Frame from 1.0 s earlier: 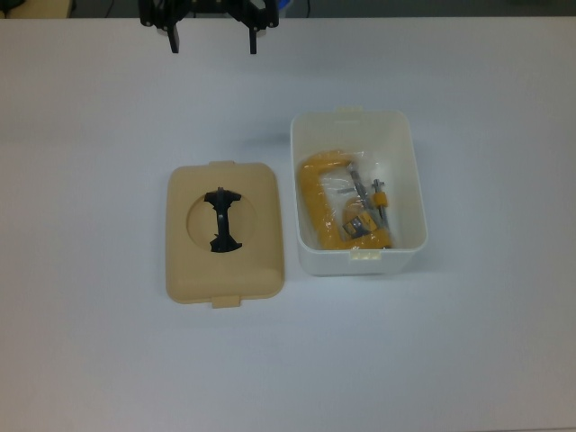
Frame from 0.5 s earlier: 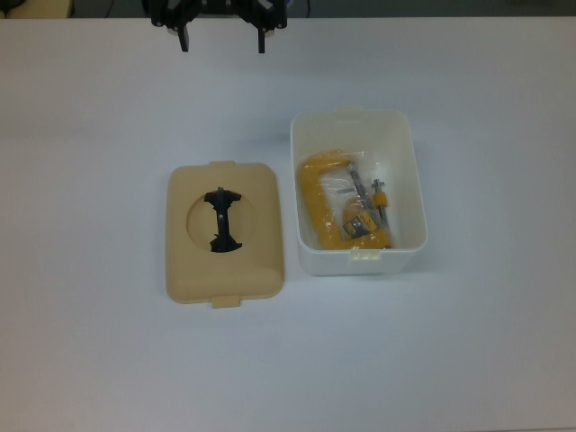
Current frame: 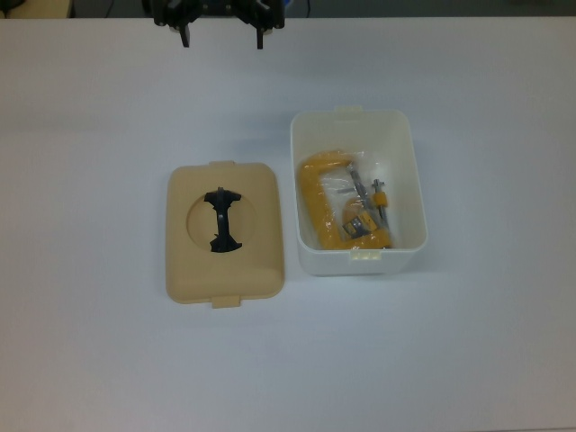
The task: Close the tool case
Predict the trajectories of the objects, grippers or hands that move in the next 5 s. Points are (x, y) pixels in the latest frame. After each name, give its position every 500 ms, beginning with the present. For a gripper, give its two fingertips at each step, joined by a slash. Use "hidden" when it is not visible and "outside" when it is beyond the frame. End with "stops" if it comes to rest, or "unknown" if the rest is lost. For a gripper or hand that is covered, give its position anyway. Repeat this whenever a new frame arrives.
tan lid with black handle: (225, 233) (225, 233) (225, 233) (225, 233) (225, 233) (225, 233) (218, 233) (179, 217) (163, 169) (251, 156) (326, 156)
gripper: (191, 43)/(257, 46) (171, 99)/(237, 103) (171, 151)/(234, 154) (190, 184)/(248, 185) (201, 200)/(246, 199) (217, 205)/(230, 203) (215, 205)/(221, 204) (163, 177)/(170, 176) (142, 116)/(151, 116) (253, 106)/(260, 106) (328, 110)/(335, 109)

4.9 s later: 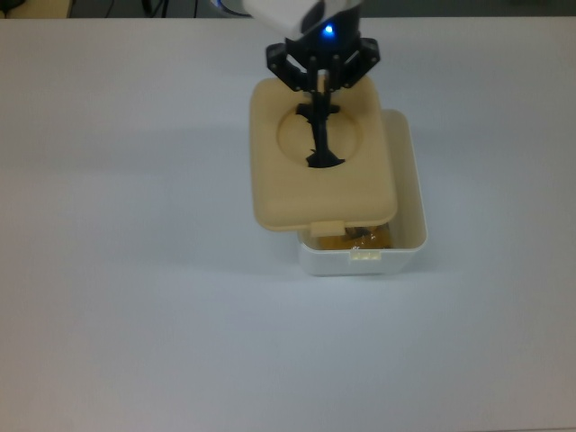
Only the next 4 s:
tan lid with black handle: (321, 154) (342, 164) (355, 172) stops
gripper: (315, 107)/(322, 107) (352, 126)/(359, 125) (357, 132)/(364, 132) (354, 139)/(369, 139) (338, 137)/(380, 137) (275, 88)/(343, 93) outside/(248, 6) outside (170, 5)/(243, 11)

